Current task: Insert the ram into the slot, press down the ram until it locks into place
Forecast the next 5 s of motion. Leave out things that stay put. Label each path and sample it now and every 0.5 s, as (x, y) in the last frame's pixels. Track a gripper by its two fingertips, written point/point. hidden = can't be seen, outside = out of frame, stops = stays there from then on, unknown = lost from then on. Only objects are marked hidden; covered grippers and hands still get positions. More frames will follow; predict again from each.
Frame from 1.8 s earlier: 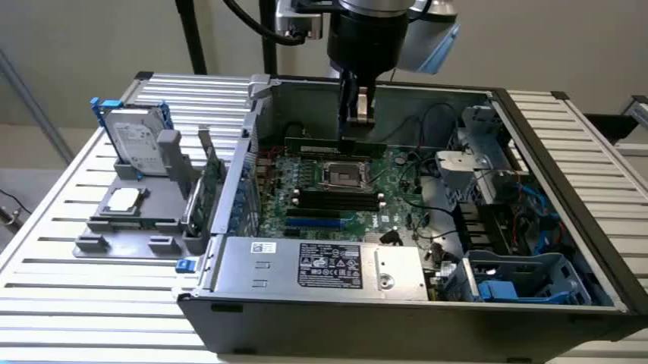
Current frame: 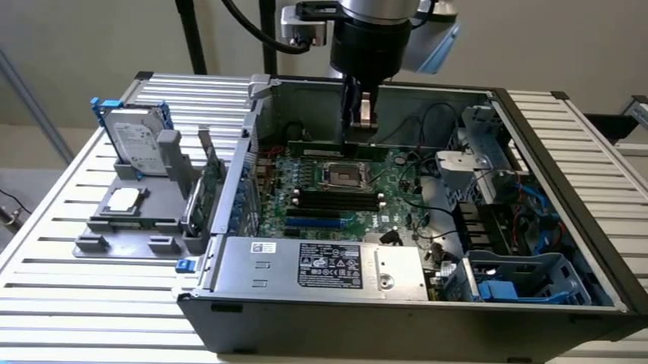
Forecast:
green RAM stick: (338, 152) (342, 155) (342, 156) (341, 157) (341, 160) (342, 164) (343, 168) (343, 172) (343, 177) (343, 181) (343, 186)
gripper: (353, 136)/(353, 138) (356, 140)/(356, 142) (355, 141)/(355, 142) (353, 142)/(354, 143) (353, 146)/(353, 147) (353, 151)/(353, 152) (354, 155)/(354, 156) (354, 159)/(354, 160) (353, 163)/(353, 165) (352, 167)/(352, 168) (352, 171)/(352, 172)

